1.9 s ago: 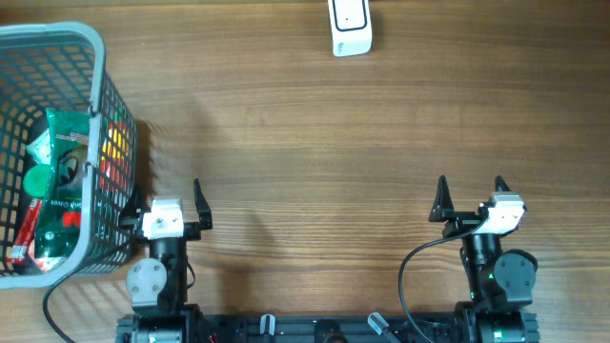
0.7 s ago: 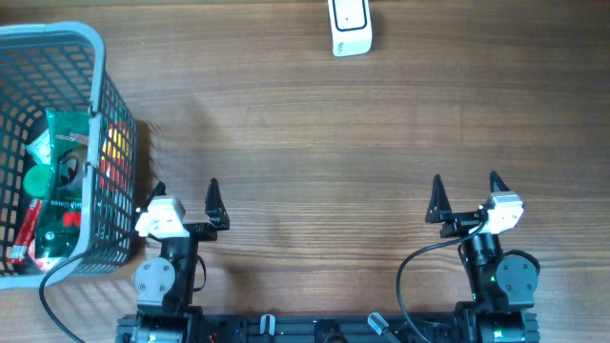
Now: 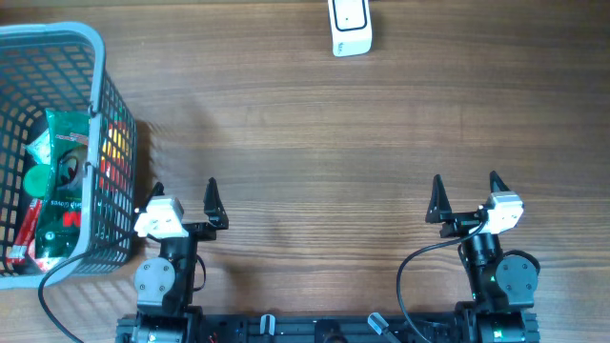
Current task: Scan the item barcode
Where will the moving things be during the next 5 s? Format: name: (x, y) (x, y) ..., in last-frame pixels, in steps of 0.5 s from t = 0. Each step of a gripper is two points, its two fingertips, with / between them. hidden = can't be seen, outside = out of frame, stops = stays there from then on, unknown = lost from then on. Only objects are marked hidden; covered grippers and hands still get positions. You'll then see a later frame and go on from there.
robot's left gripper: (163, 183)/(212, 180) (166, 187)/(214, 182) (172, 180)/(218, 176) (185, 177)/(229, 179) (186, 175)/(231, 178) (178, 156)/(225, 167) (101, 94)/(169, 84) outside outside (1, 209)/outside (41, 199)/(42, 152)

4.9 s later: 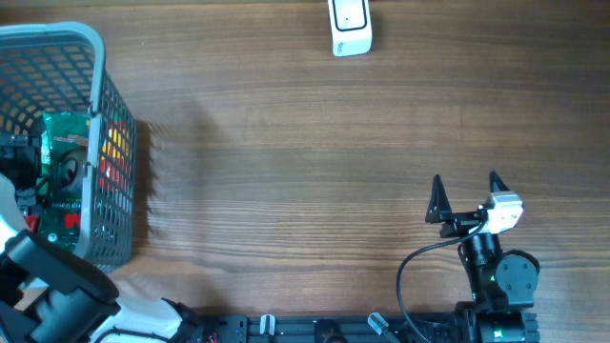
small jar with green lid: hidden hidden hidden (19, 127) (138, 97) (262, 127) (295, 158) (306, 173) stops
robot's left gripper: (37, 198)/(37, 150) (47, 198)/(50, 152) (45, 194)/(49, 162) outside (109, 82)/(119, 54) (251, 125)/(280, 107) (271, 147)/(303, 138) (295, 166)/(329, 162) (271, 114)/(324, 108) (11, 112)/(55, 57) outside/(29, 118)

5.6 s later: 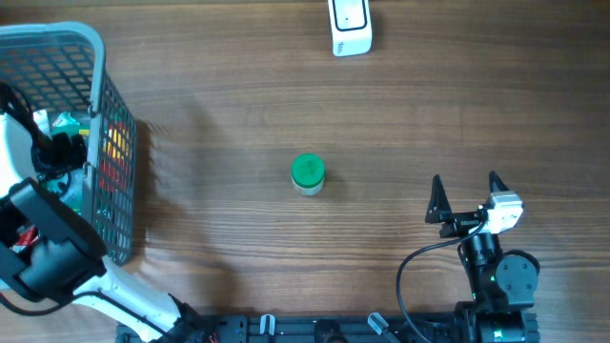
green 3M gloves packet: (65, 195) (65, 184) (56, 141) (36, 111) (14, 102) (95, 118) (201, 140) (254, 168) (260, 182) stops
robot's left gripper: (37, 182)/(86, 166) (73, 180)/(74, 180) (17, 132)/(17, 131) (28, 94)/(28, 93) outside (116, 67)/(116, 67) (223, 121)/(223, 120) (241, 159)/(244, 157) (224, 158)/(264, 137) (77, 81)/(131, 47) (27, 206)/(38, 154)

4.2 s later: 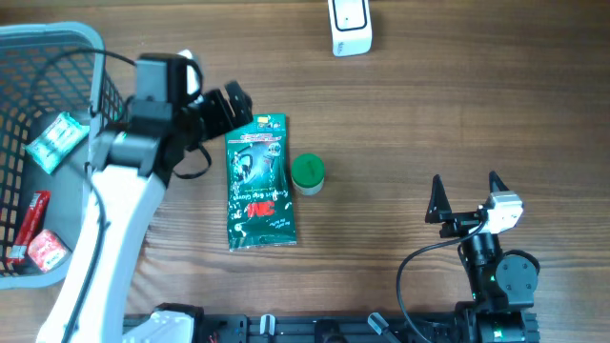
small pink and white pack: (48, 251) (48, 251) (48, 251) (48, 251) hidden hidden hidden (328, 92) (365, 152) (346, 159) (345, 159)
robot's left gripper: (206, 121)/(250, 102) (10, 147)/(39, 91) (27, 227)/(36, 192) (35, 249)/(52, 226) (60, 256)/(63, 252) (48, 196)/(48, 195) (85, 66)/(85, 65) (370, 108)/(370, 108) (342, 161)/(346, 164) (352, 156)/(352, 156) (349, 161)/(357, 166)

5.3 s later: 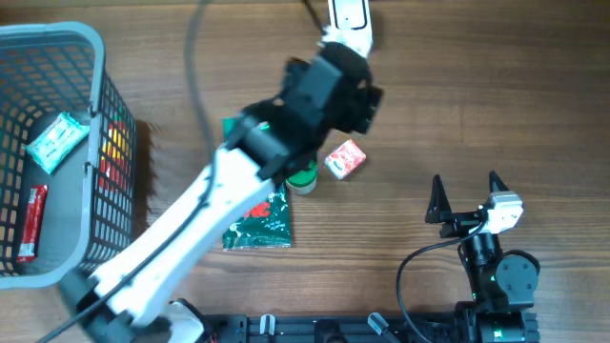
teal wipes packet: (57, 142) (57, 142) (57, 142) (60, 141) (130, 122) (216, 99) (315, 95) (375, 142) (373, 159) stops
robot's left gripper: (314, 69)/(368, 90) (26, 144)/(46, 82) (35, 172)/(15, 142) (70, 157)/(54, 135) (66, 143)/(65, 143) (29, 70)/(29, 70) (306, 91)/(306, 91) (382, 146)/(383, 146) (358, 150)/(402, 146) (271, 85)/(321, 80) (48, 123)/(74, 67)

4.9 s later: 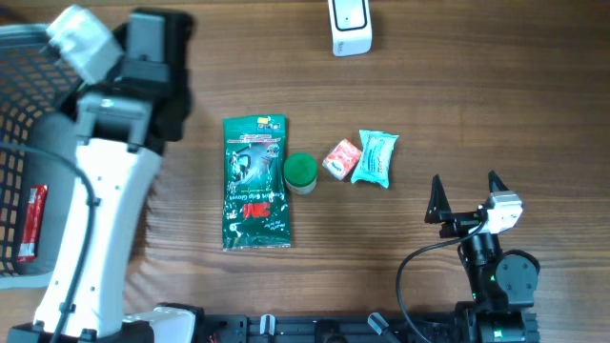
grey plastic basket: (63, 154) (63, 154) (63, 154) (64, 152) (68, 145) stops
red sauce bottle with green cap: hidden hidden hidden (112, 148) (110, 140) (108, 137) (105, 135) (104, 134) (104, 138) (104, 144) (91, 112)
slim red sachet: (31, 223) (31, 223) (31, 223) (31, 223) hidden hidden (42, 218) (45, 216) stops
robot's left gripper: (62, 95)/(105, 47) (58, 174)/(40, 118) (99, 181)/(64, 153) (102, 196)/(72, 171) (116, 168)/(88, 142) (129, 161)/(98, 141) (101, 177)/(68, 151) (92, 156)/(52, 125) (126, 159)/(96, 130) (112, 176)/(97, 157) (19, 147)/outside

